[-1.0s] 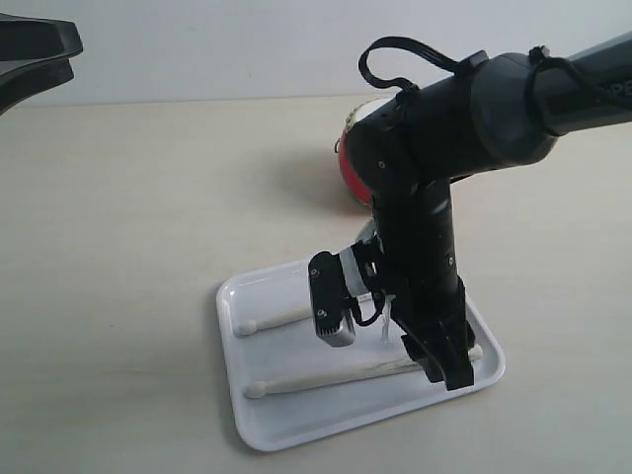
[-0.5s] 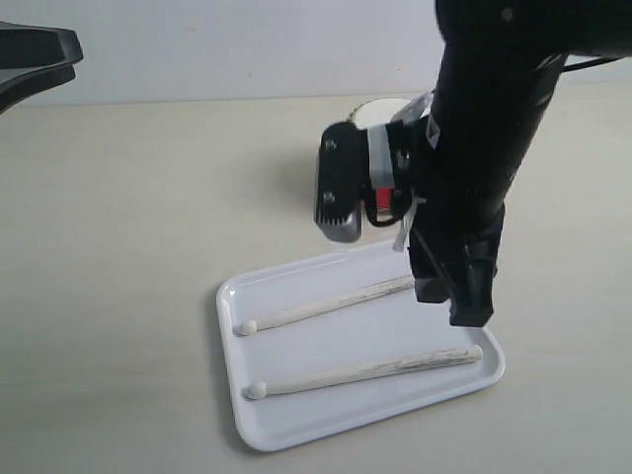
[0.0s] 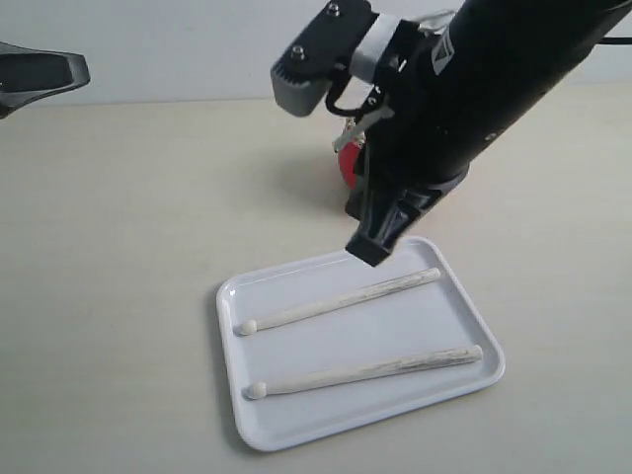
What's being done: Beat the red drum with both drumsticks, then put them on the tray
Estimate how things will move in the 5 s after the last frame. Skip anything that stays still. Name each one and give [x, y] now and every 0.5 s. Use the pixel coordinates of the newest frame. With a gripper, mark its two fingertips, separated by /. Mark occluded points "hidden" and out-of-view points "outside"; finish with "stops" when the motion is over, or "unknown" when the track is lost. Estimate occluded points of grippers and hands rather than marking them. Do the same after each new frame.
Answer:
robot's left gripper: [96, 71]/[96, 71] [133, 94]/[133, 94] [148, 74]/[149, 74] [194, 139]/[195, 140] [196, 157]/[197, 157] [185, 154]/[185, 154] [72, 211]/[72, 211] outside outside outside outside
robot's right gripper: [357, 218]/[358, 216] [300, 12]/[301, 12] outside outside outside stops

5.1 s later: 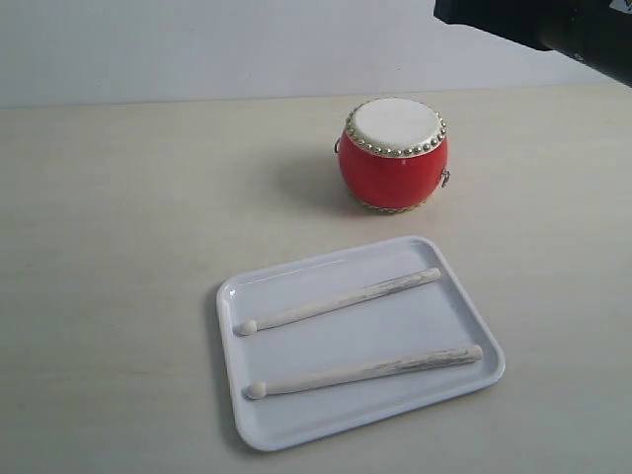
robot's right gripper: outside outside outside [477, 19]/[478, 19] outside outside outside outside stops

